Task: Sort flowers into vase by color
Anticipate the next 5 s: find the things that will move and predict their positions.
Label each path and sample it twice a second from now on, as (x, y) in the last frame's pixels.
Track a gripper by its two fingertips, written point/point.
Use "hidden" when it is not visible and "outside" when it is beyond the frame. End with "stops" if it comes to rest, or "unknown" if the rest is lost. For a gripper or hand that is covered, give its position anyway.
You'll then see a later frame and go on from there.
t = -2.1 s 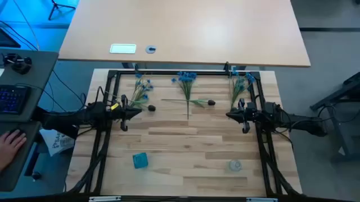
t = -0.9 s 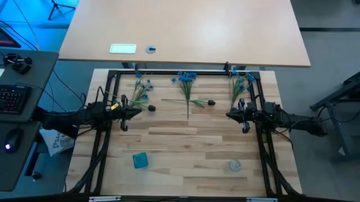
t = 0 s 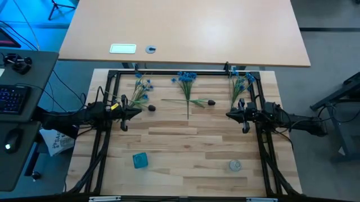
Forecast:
robot's right gripper: (226, 114)/(226, 114) (226, 114)/(226, 114) (226, 114)/(226, 114) (238, 94)/(238, 94) (226, 84)/(226, 84) (219, 88)/(221, 88) (230, 104)/(234, 102) (230, 102)/(234, 101) (226, 101)/(230, 100) (226, 94)/(231, 92) (226, 98)/(230, 96)

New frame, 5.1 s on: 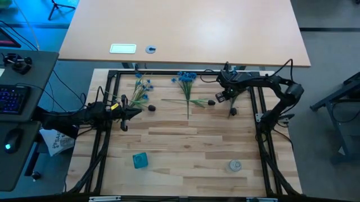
black tulip with bare stem: (231, 98) (211, 87) (196, 92) (185, 86) (170, 83) (168, 85) (169, 87) (168, 85) (160, 73) (148, 77) (141, 90)
robot's left gripper: (142, 111)/(142, 111) (142, 111)/(142, 111) (142, 111)/(142, 111) (128, 91)/(128, 91) (154, 84)/(151, 81) (169, 91)/(167, 87) (171, 92)/(168, 89) (171, 90)/(170, 90) (164, 79)/(164, 79) (140, 71)/(140, 71) (147, 99)/(147, 99)
robot's right gripper: (226, 97)/(228, 96) (204, 83)/(204, 83) (192, 95)/(192, 95) (183, 83)/(183, 83) (169, 81)/(169, 81) (167, 86)/(167, 85) (168, 86)/(168, 86) (167, 85)/(167, 85) (172, 79)/(170, 73) (195, 71)/(197, 61) (191, 86)/(192, 80)

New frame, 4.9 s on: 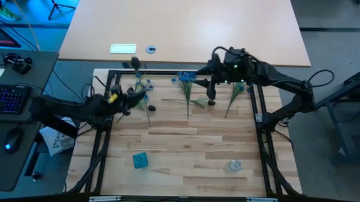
black tulip with bare stem: (141, 86) (138, 107) (141, 125) (138, 134) (134, 138) (134, 142) (135, 144) (136, 147) (142, 141) stops
robot's left gripper: (146, 93)/(146, 93) (142, 113)/(142, 113) (142, 131)/(142, 131) (140, 138)/(140, 138) (137, 143)/(137, 143) (135, 140)/(135, 140) (139, 145)/(139, 145) (138, 146)/(138, 147) (134, 139)/(132, 148) (123, 111)/(120, 118) (116, 101)/(110, 108)
robot's right gripper: (192, 82)/(194, 74) (181, 116)/(180, 110) (182, 135)/(179, 128) (180, 119)/(180, 113) (167, 120)/(168, 114) (158, 122)/(159, 115) (158, 122)/(159, 115) (158, 122)/(159, 115) (157, 122)/(159, 115) (156, 114)/(157, 107) (156, 110)/(156, 102)

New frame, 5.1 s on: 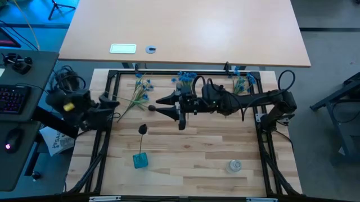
robot's left gripper: (120, 104)/(115, 111) (138, 100)/(134, 106) (146, 82)/(148, 86) (130, 87)/(136, 91) (127, 94)/(131, 100) (126, 95)/(129, 102) (126, 97)/(127, 101) (127, 96)/(128, 98) (127, 95)/(128, 98) (128, 98)/(128, 101) (126, 100)/(126, 100)
robot's right gripper: (156, 109)/(156, 102) (162, 106)/(162, 98) (167, 115)/(166, 107) (168, 122)/(167, 114) (169, 125)/(169, 116) (170, 125)/(170, 117) (171, 125)/(171, 118) (172, 130)/(172, 122) stops

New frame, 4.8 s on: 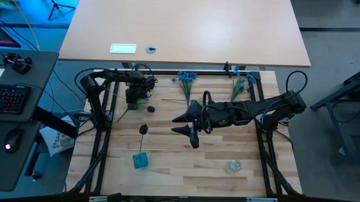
black tulip with green leaves: (136, 103) (137, 91) (131, 72) (106, 76) (81, 80) (92, 92) (100, 118) (107, 145) (116, 149) (120, 150) (125, 152)
blue flower bunch: (138, 94) (139, 90) (147, 92) stops
robot's left gripper: (127, 100)/(127, 102) (127, 93)/(127, 93) (132, 78)/(132, 78) (119, 85)/(119, 85) (97, 86)/(97, 86) (120, 93)/(120, 93) (121, 141)/(120, 141) (127, 153)/(127, 153) (130, 154)/(130, 154) (134, 157)/(134, 157) (139, 157)/(139, 157)
robot's right gripper: (172, 129)/(173, 122) (171, 126)/(172, 118) (169, 125)/(170, 116) (169, 125)/(170, 116) (169, 123)/(170, 115) (169, 120)/(170, 112) (176, 120)/(176, 111) (176, 121)/(176, 112) (176, 119)/(176, 111) (173, 121)/(173, 112) (173, 121)/(173, 112)

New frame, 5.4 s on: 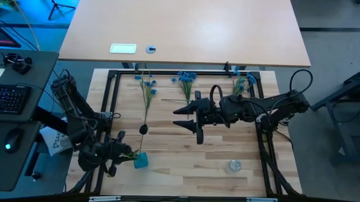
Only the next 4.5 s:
black tulip with green leaves: (129, 153) (130, 154) (128, 152) (121, 148) stops
robot's left gripper: (137, 156)/(137, 159) (128, 157)/(126, 164) (119, 141)/(114, 147) (129, 105)/(128, 110) (152, 101)/(151, 105) (161, 80)/(162, 83) (157, 69)/(157, 71) (154, 65)/(154, 67) stops
robot's right gripper: (173, 122)/(174, 113) (174, 122)/(174, 113) (174, 122)/(174, 113) (169, 99)/(172, 93) (187, 80)/(193, 80) (191, 93)/(197, 93) (192, 106)/(198, 107) (187, 92)/(190, 88) (192, 101)/(192, 95) (193, 103)/(193, 98)

